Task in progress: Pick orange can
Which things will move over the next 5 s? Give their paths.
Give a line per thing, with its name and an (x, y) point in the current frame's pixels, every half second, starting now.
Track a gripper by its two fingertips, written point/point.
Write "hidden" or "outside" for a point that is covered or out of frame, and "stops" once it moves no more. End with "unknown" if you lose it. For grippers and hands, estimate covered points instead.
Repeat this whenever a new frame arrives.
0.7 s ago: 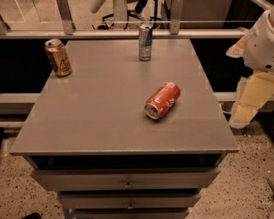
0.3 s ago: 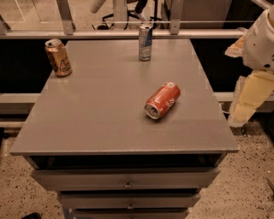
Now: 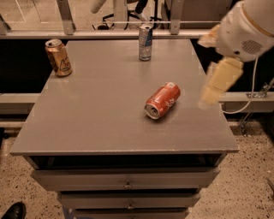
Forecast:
orange can: (59, 58) (59, 58) (59, 58) (59, 58) (59, 58) (59, 58) (59, 58) (59, 58) (58, 57) (59, 53) (61, 48)
red cola can: (162, 101) (162, 101) (162, 101) (162, 101) (162, 101) (162, 101) (162, 101) (162, 101) (162, 100) (154, 97) (131, 86)
robot gripper: (204, 106)/(199, 42) (158, 89)/(162, 25) (132, 82)/(141, 20) (112, 80)/(125, 23) (82, 79)/(101, 29) (68, 80)/(89, 39) (60, 77)/(80, 43) (53, 73)/(71, 45) (48, 67)/(62, 46) (45, 59)/(56, 45) (48, 53)/(58, 40)

